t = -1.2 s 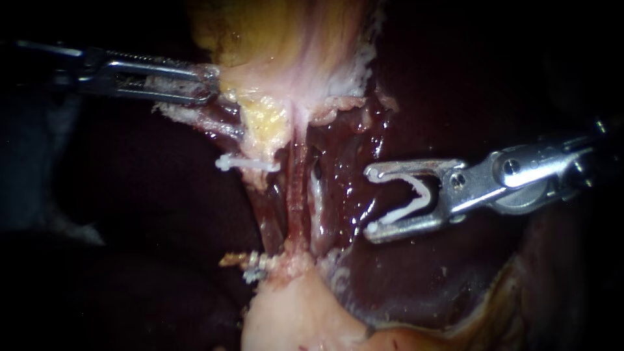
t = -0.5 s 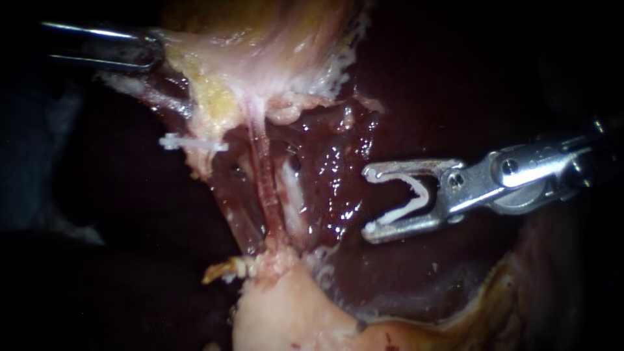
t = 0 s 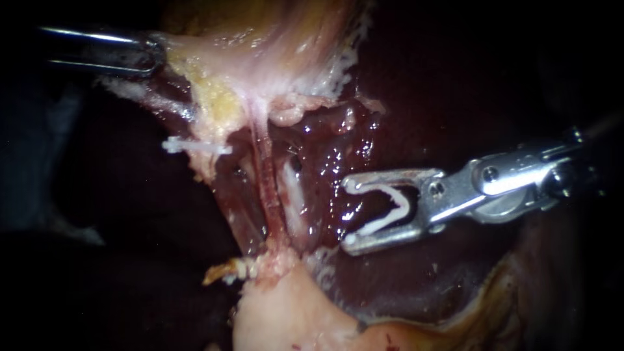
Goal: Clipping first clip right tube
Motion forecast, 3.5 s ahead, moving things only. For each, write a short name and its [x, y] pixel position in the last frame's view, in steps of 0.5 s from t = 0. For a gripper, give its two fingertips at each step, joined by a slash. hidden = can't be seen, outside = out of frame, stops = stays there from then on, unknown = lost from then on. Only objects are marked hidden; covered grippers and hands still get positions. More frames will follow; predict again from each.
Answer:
white surgical clip: [380, 210] [334, 221] [298, 225] [272, 232] [264, 260] [260, 283] [257, 285] [254, 279]
thin reddish tube: [267, 183] [269, 185] [268, 185] [267, 187] [263, 198] [259, 209] stops
right gripper: [344, 183]/[344, 246] [303, 196]/[297, 253] [266, 202]/[260, 256] [240, 212]/[236, 266] [229, 239]/[230, 294] [223, 261]/[228, 317] [219, 269]/[225, 312] [218, 272]/[221, 296]

